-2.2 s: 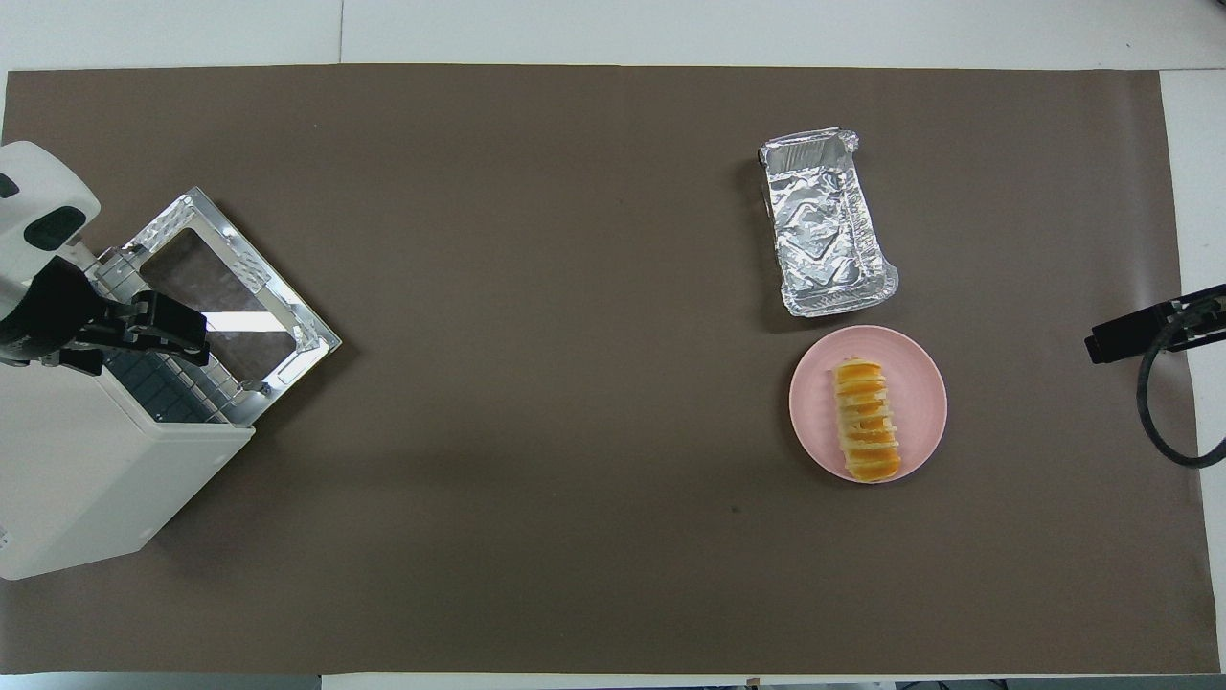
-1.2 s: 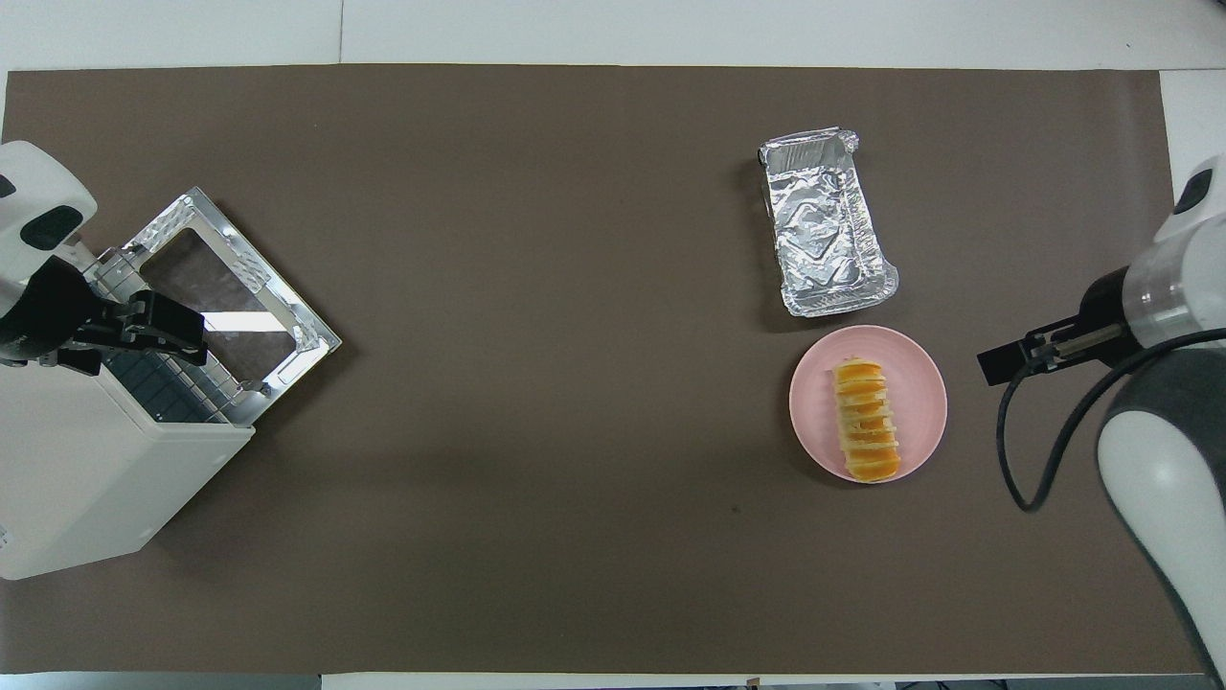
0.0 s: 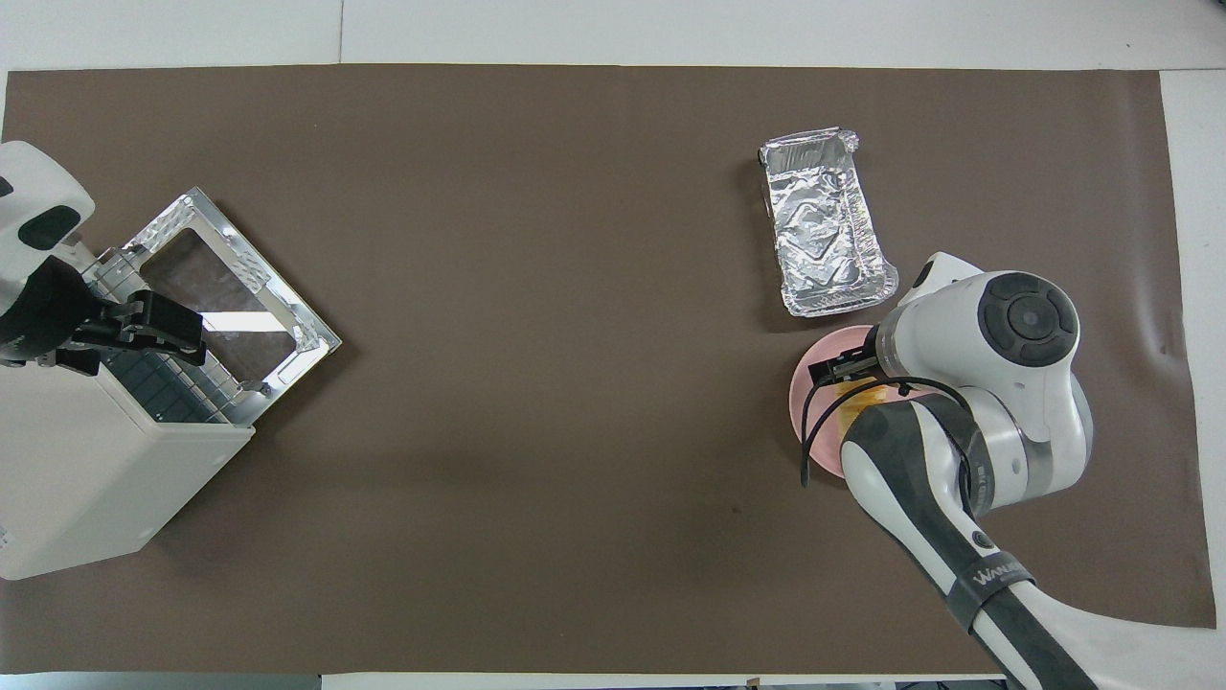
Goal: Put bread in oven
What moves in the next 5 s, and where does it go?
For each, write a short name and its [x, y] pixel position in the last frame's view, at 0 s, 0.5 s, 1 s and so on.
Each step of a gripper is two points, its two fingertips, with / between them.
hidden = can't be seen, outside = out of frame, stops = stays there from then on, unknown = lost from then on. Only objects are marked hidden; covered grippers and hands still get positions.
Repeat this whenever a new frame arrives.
golden ridged bread loaf: [866, 420] [866, 420] [865, 418] [868, 399] [881, 323] [860, 252] [827, 216] [812, 219] stops
robot's right gripper: [893, 359]/[827, 379] [889, 372]/[827, 390] [858, 381]/[843, 386] [856, 370]/[850, 372] [887, 273]/[879, 276] [864, 194]/[857, 196] [831, 174]/[825, 176] [815, 181]/[807, 183] [852, 185]/[797, 196] [909, 168]/[842, 184] [897, 186]/[838, 200]

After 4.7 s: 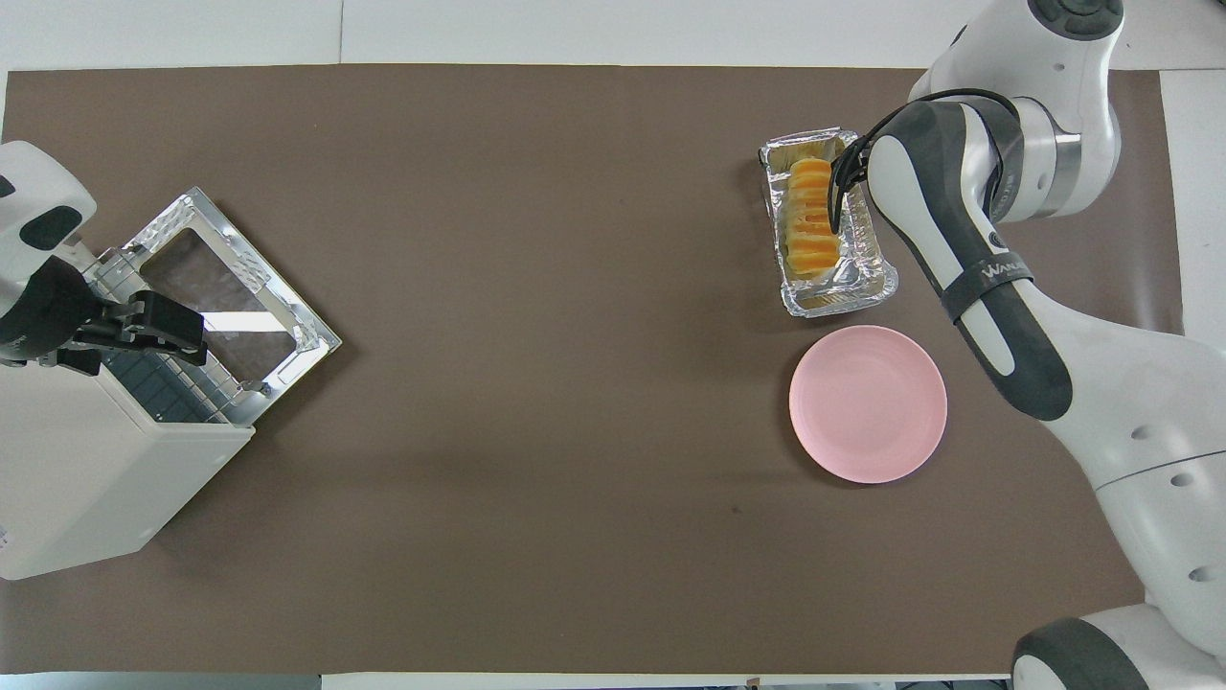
golden ridged bread loaf: [812, 219] [812, 219] [818, 217] [820, 220] [741, 214] [554, 296] [532, 328] [540, 349] stops
aluminium foil tray: [826, 222] [826, 222] [831, 222] [833, 226] [751, 221] [556, 301] [532, 337] [542, 358] stops
robot's left gripper: [194, 352]/[94, 362] [194, 352]/[94, 362] [194, 352]/[94, 362] [194, 352]/[93, 362] [193, 352]/[93, 362] [190, 352]/[89, 363] [184, 348]/[83, 360] [187, 341]/[86, 352] [325, 320]/[234, 331] [551, 325]/[476, 332] [611, 336]/[544, 342]
robot's right gripper: [912, 171]/[846, 185] [887, 192]/[847, 202] [865, 201]/[863, 201] [867, 204]/[866, 204] [711, 224]/[710, 224] [587, 286]/[586, 286] [585, 320]/[583, 320] [614, 328]/[571, 330] [719, 270]/[642, 267] [893, 227]/[808, 239] [1057, 235]/[968, 261]

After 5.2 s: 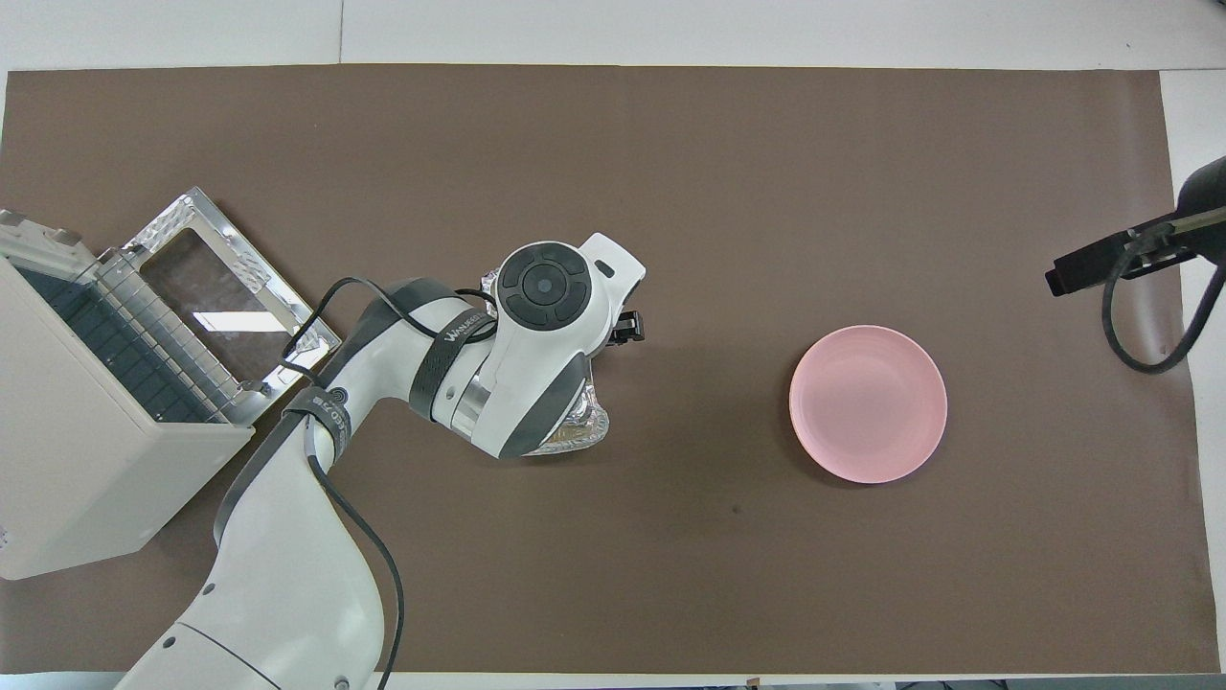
golden ridged bread loaf: [540, 349] [540, 349] [540, 349] [512, 354] [456, 328] [255, 310] [145, 319] [129, 327] [122, 333] [121, 344] [121, 347]
aluminium foil tray: [542, 358] [542, 358] [542, 358] [511, 364] [454, 337] [251, 311] [144, 323] [130, 326] [117, 323] [115, 330] [117, 333]
robot's left gripper: [613, 333]/[546, 341] [629, 331]/[561, 344] [613, 353]/[572, 362] [559, 356]/[558, 357] [400, 272]/[399, 273] [290, 269]/[289, 270] [202, 286]/[201, 287] [172, 297]/[170, 298] [160, 291]/[158, 292] [165, 311]/[163, 312] [172, 317]/[164, 322]
robot's right gripper: [1148, 254]/[1054, 281] [1213, 299]/[1109, 329] [1189, 301]/[1086, 328] [1197, 303]/[1092, 326] stops

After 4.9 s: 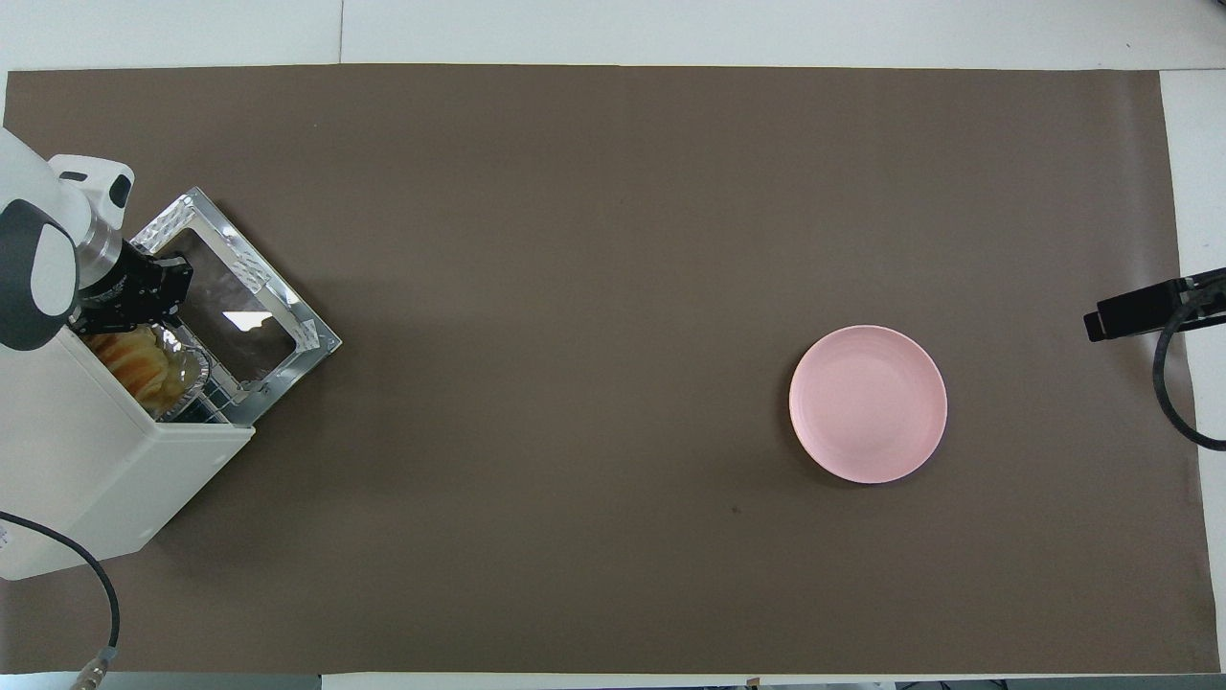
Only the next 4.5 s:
robot's left gripper: [168, 319]/[167, 320] [190, 298]/[135, 327] [178, 263]/[97, 301] [129, 326]/[29, 347] [123, 401]/[19, 412] [151, 388]/[50, 394] [157, 375]/[55, 381] [161, 364]/[58, 367] [168, 343]/[66, 346] [170, 329]/[70, 333]

